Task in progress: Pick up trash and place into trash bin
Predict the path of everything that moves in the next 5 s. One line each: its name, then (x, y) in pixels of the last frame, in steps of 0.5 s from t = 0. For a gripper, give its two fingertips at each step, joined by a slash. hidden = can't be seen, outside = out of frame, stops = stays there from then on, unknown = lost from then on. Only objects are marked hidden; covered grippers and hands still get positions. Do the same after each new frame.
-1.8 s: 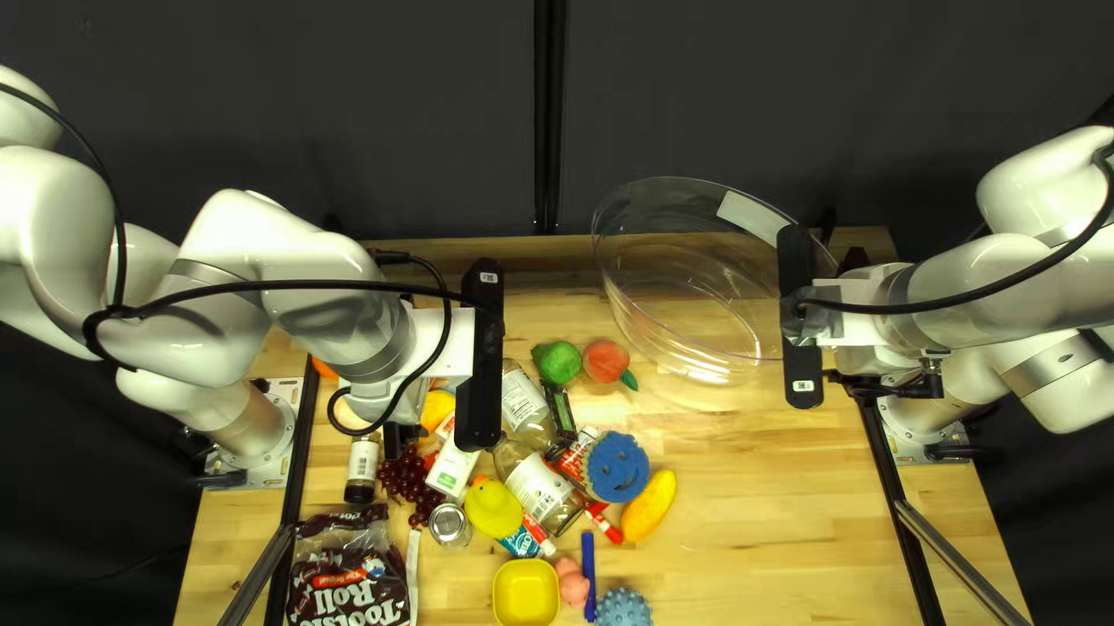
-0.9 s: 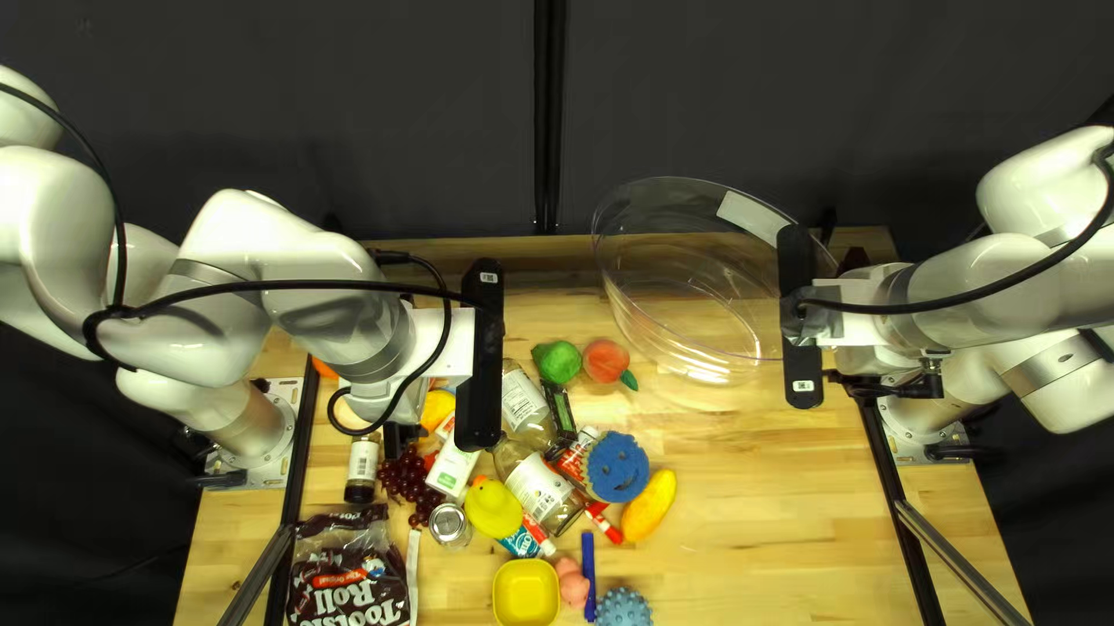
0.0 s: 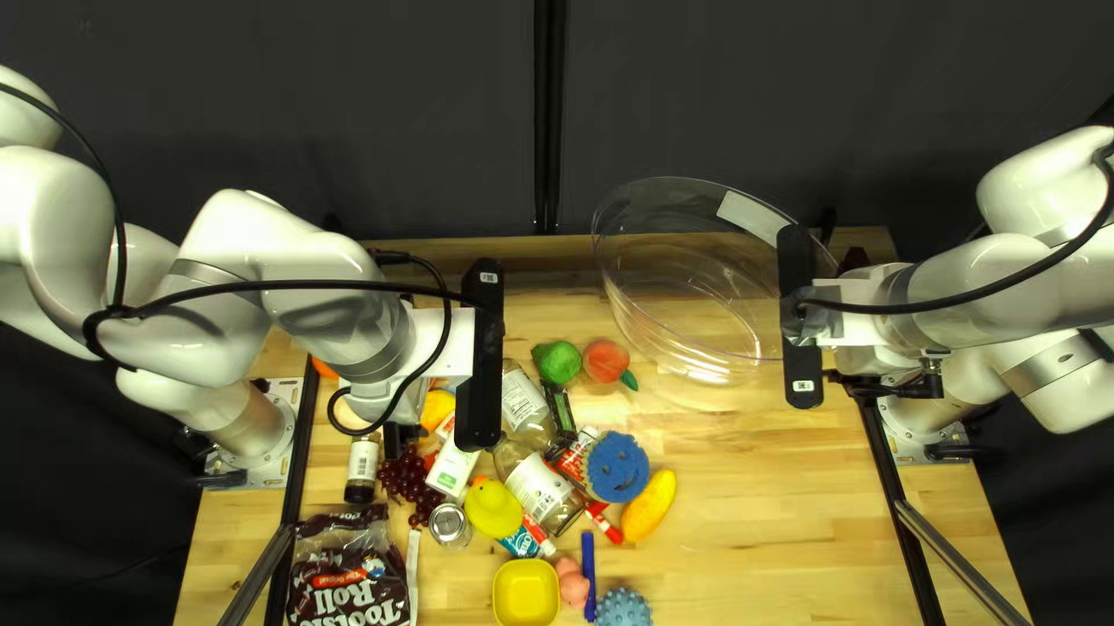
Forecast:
left gripper: (404, 386)/(395, 456) (395, 375)/(385, 446) (385, 364)/(375, 435) (358, 352)/(346, 423) (331, 341)/(317, 412) stops
right gripper: (841, 271)/(853, 348) (817, 280)/(832, 356) (793, 288)/(811, 363) (737, 337)/(760, 411) (681, 389)/(709, 462) (664, 398)/(695, 467) (624, 412)/(663, 474) (585, 425)/(631, 481) (582, 428)/(633, 482) (586, 434)/(637, 485) (601, 451)/(639, 492)

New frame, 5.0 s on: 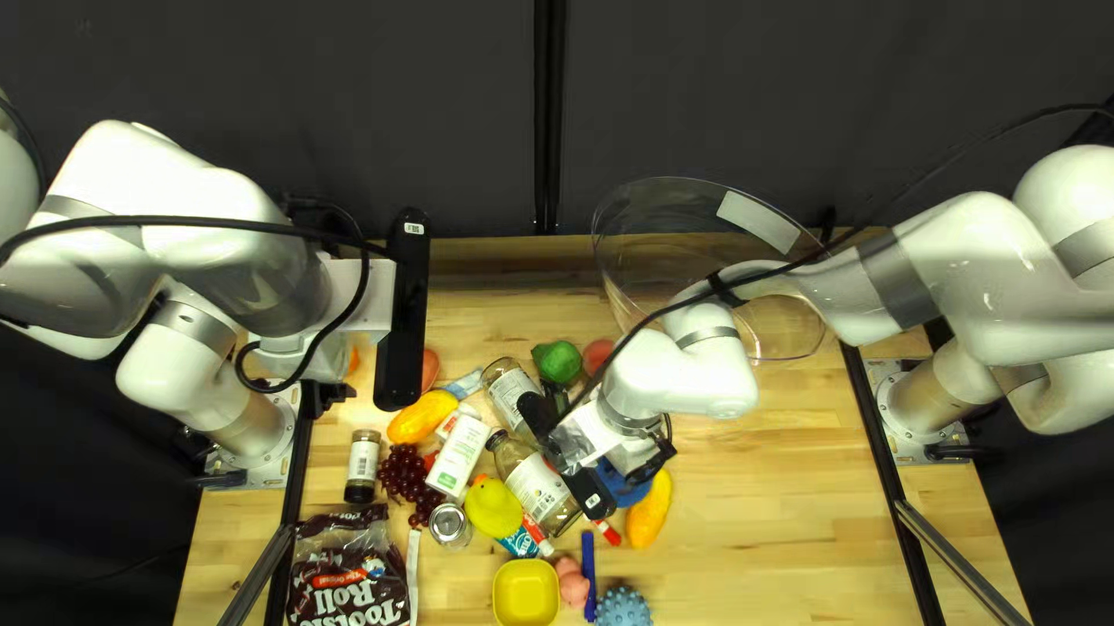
blue and yellow smiley sponge: (621, 473) hidden hidden (694, 315) (688, 315) (678, 315) (687, 321) (696, 327) stops
yellow-orange toy mango: (649, 508) (649, 508) (649, 508) (649, 508) (649, 508) (649, 508) hidden hidden (658, 494) (684, 422) (718, 327)
right gripper: (602, 452)/(639, 492) (689, 375)/(716, 420) (719, 336)/(741, 391) (733, 305)/(753, 374) (700, 360)/(728, 429) (637, 467)/(678, 527) (634, 476)/(674, 525) (631, 484)/(670, 524) (641, 476)/(675, 513) (684, 402)/(701, 438) (736, 308)/(732, 344)

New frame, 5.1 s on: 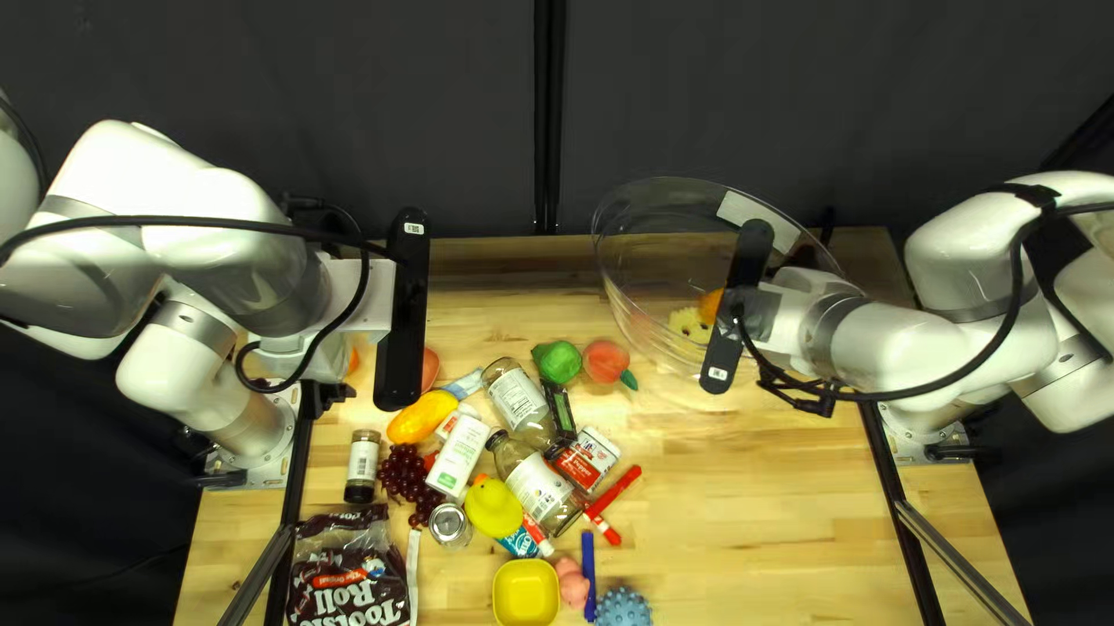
yellow-orange toy mango: (726, 304) (710, 293) stops
blue spiky ball: (621, 612) (621, 612) (621, 612) (621, 612) hidden hidden (621, 612) (621, 610) (641, 583) hidden (733, 332)
right gripper: (748, 285)/(740, 322) (693, 362)/(695, 429) (645, 451)/(663, 523) (636, 466)/(657, 537) (644, 525)/(659, 598) (632, 563)/(639, 619) (622, 581)/(625, 625) (624, 582)/(625, 625) (680, 514)/(679, 563) (755, 400)/(745, 453) (763, 328)/(746, 389)

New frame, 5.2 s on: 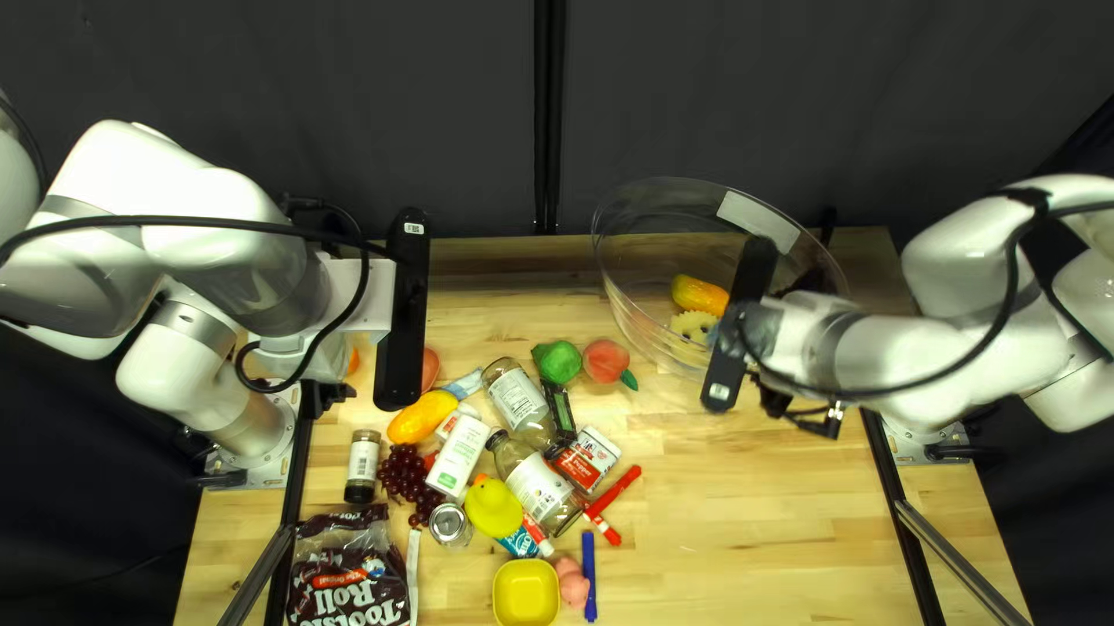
right gripper: (766, 299)/(747, 363) (698, 357)/(709, 431) (666, 368)/(687, 439) (653, 369)/(681, 438) (612, 357)/(653, 416) (587, 344)/(635, 399) (584, 340)/(634, 391) (590, 345)/(633, 388) (609, 356)/(634, 387) (620, 351)/(655, 406) (604, 341)/(644, 400)

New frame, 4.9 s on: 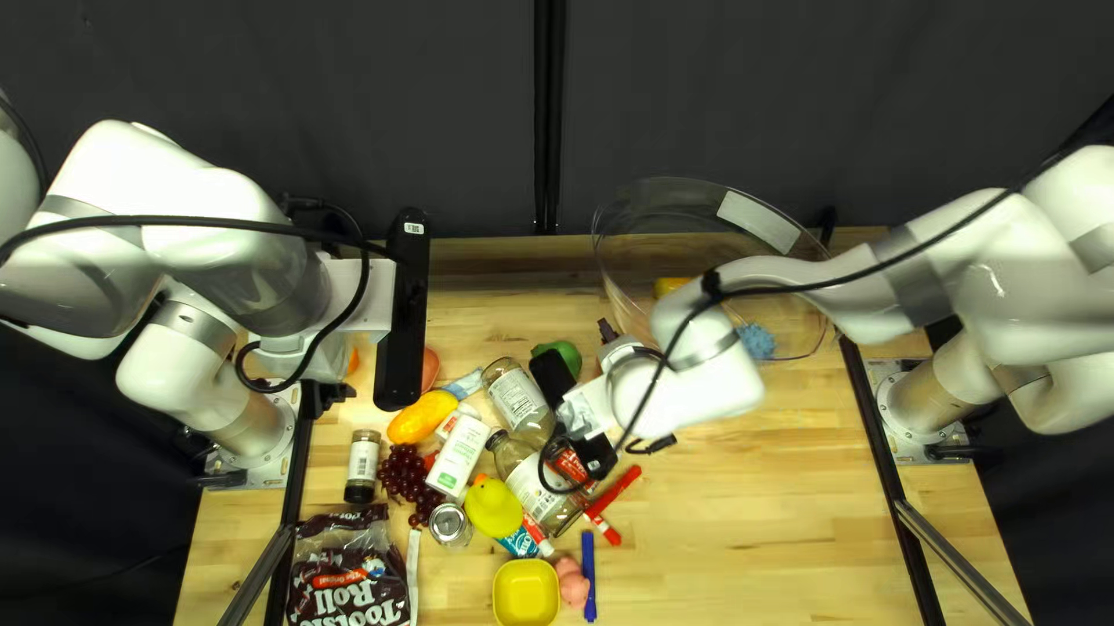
toy peach: hidden hidden hidden hidden hidden (662, 324) (701, 288) (665, 290) (636, 292) stops
right gripper: (606, 343)/(646, 402) (601, 338)/(640, 393) (602, 342)/(636, 386) (602, 344)/(633, 381) (610, 337)/(637, 374) (655, 305)/(674, 344) (691, 293)/(708, 338) (643, 357)/(671, 411) (600, 411)/(640, 471) (583, 419)/(629, 472) (566, 426)/(616, 478)

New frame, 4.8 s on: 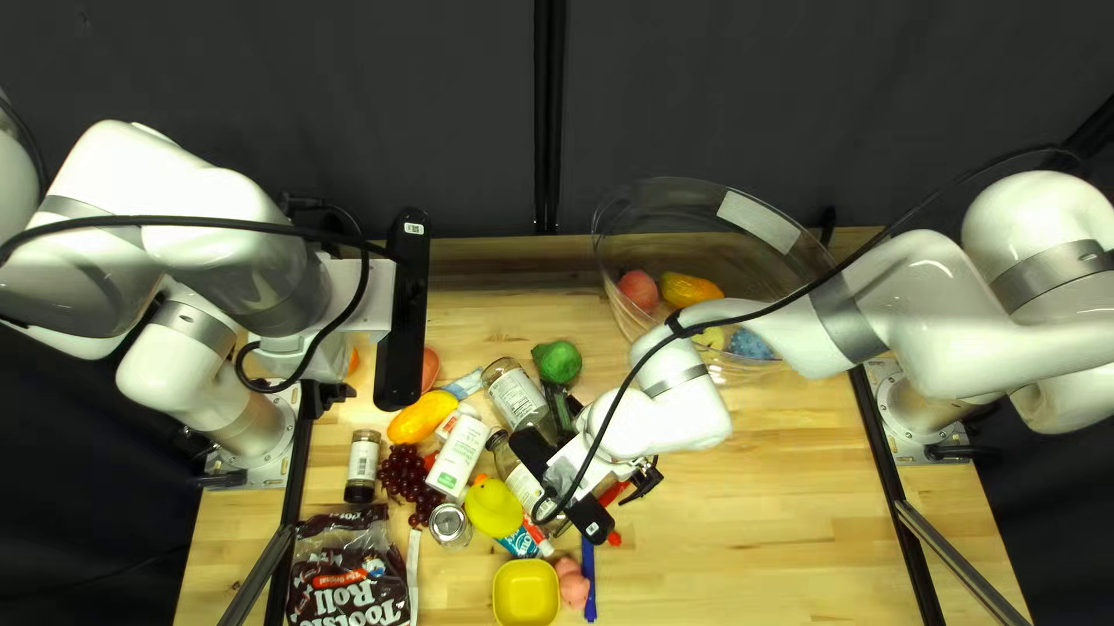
red and white spice tin: (583, 459) (583, 459) (583, 464) (583, 464) hidden hidden (745, 327) hidden hidden hidden (728, 344)
right gripper: (569, 424)/(618, 476) (560, 430)/(612, 482) (560, 442)/(604, 485) (567, 444)/(601, 481) (645, 375)/(668, 416) (722, 307)/(734, 353) (748, 292)/(754, 355) (735, 320)/(747, 393) (694, 368)/(713, 436) (653, 416)/(679, 480) (620, 450)/(649, 508)

